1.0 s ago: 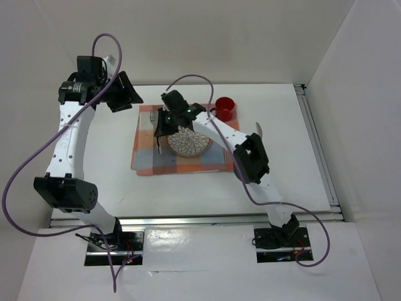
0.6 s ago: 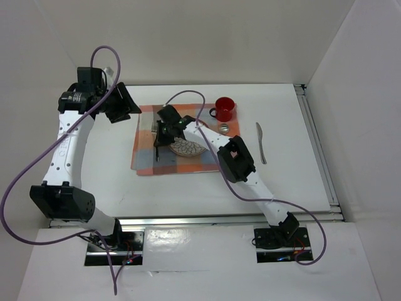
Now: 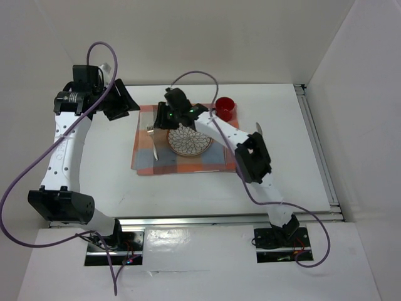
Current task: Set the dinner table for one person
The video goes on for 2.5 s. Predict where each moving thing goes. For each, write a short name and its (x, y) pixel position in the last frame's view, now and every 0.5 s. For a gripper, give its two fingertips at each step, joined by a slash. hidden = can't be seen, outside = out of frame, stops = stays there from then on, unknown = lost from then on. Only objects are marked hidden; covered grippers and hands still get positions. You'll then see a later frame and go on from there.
silver table knife: (261, 143) (261, 143) (261, 143) (261, 142) (254, 141) (234, 136)
robot's left gripper: (128, 113)/(139, 107) (128, 118)/(139, 112) (129, 116)/(140, 110) (132, 116)/(142, 110) (135, 115)/(144, 109) (136, 115)/(146, 109)
robot's right gripper: (155, 126)/(162, 127) (256, 129)/(272, 134) (256, 147)/(267, 149) (261, 147)/(264, 148) (255, 144)/(257, 145) (233, 141)/(235, 141)

